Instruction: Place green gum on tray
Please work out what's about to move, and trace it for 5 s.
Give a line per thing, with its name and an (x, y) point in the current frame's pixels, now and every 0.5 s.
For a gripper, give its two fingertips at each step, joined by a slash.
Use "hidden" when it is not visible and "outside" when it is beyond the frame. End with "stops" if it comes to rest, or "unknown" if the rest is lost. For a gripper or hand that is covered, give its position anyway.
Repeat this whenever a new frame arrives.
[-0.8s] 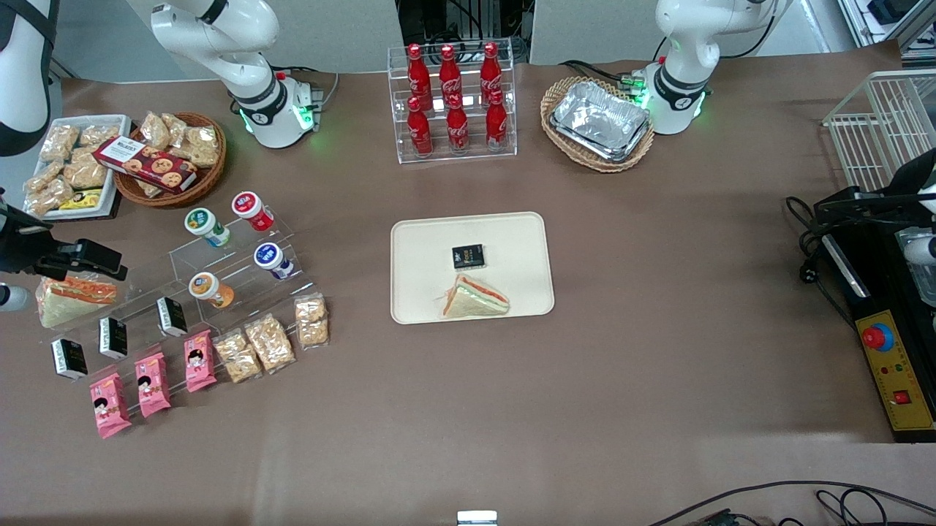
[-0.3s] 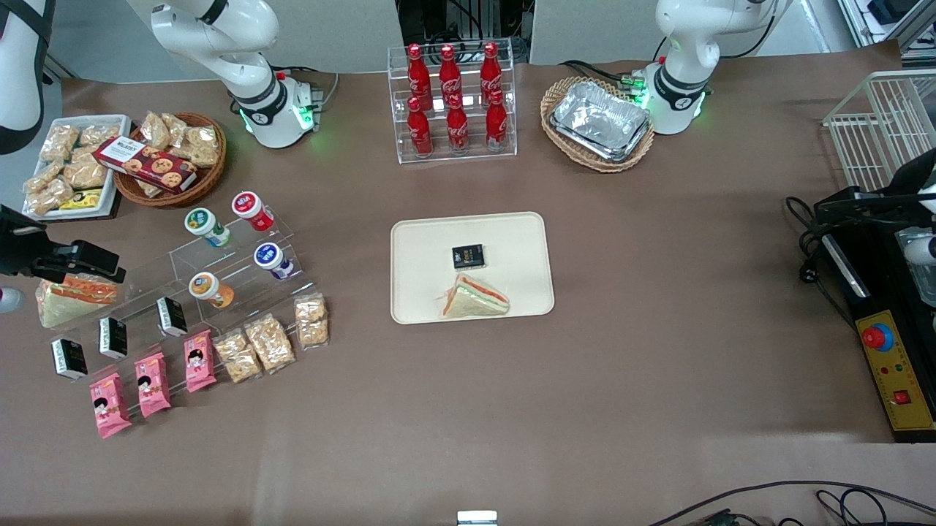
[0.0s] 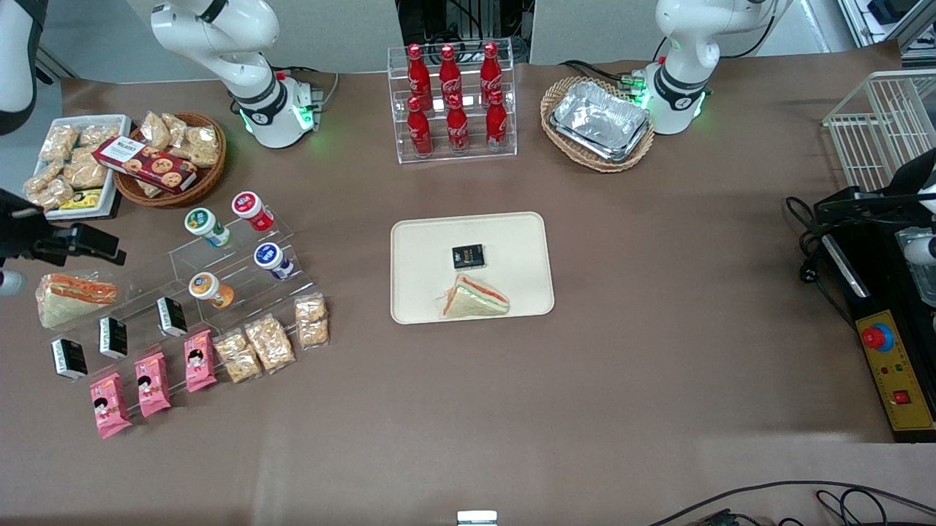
green-lidded gum bottle: (208, 226) (208, 226) (208, 226) (208, 226) (208, 226) (208, 226) (208, 226) (208, 226) (208, 226) (189, 221) (167, 187)
gripper: (70, 260)/(123, 260) (84, 206)/(134, 203) (79, 202)/(127, 199) (110, 219)/(156, 216) (148, 224)/(190, 221) (168, 219)/(208, 215) (176, 224)/(216, 220) (191, 225)/(224, 223) (194, 227)/(220, 225) (184, 227)/(209, 224) (126, 182)/(155, 177)

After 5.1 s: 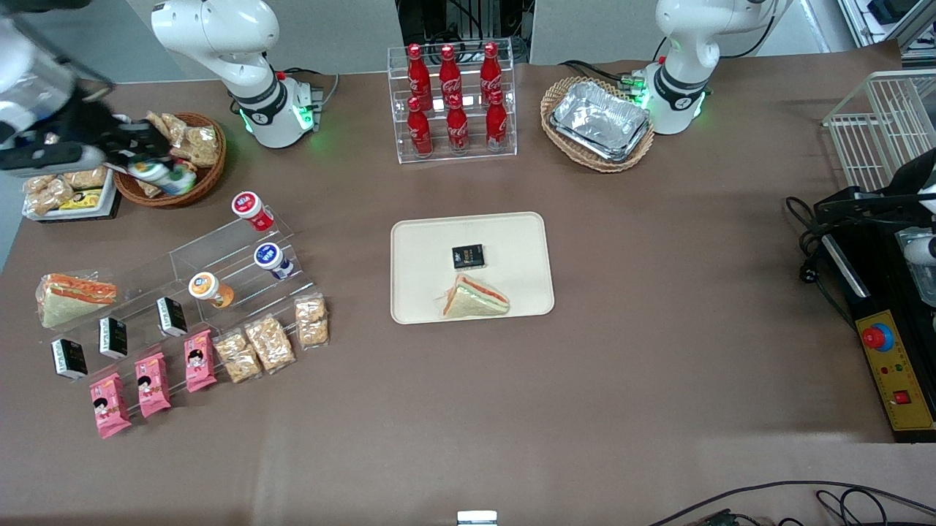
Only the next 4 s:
green-lidded gum bottle: (162, 174) (241, 193) (320, 211) (399, 230) (406, 235) stops
gripper: (147, 170)/(177, 166) (276, 178)/(305, 180) (373, 206)/(397, 210) (389, 227)/(411, 231) (396, 234)/(417, 239) (399, 232)/(424, 238) (374, 240)/(409, 250) (318, 235)/(361, 242) (170, 243)/(219, 240)

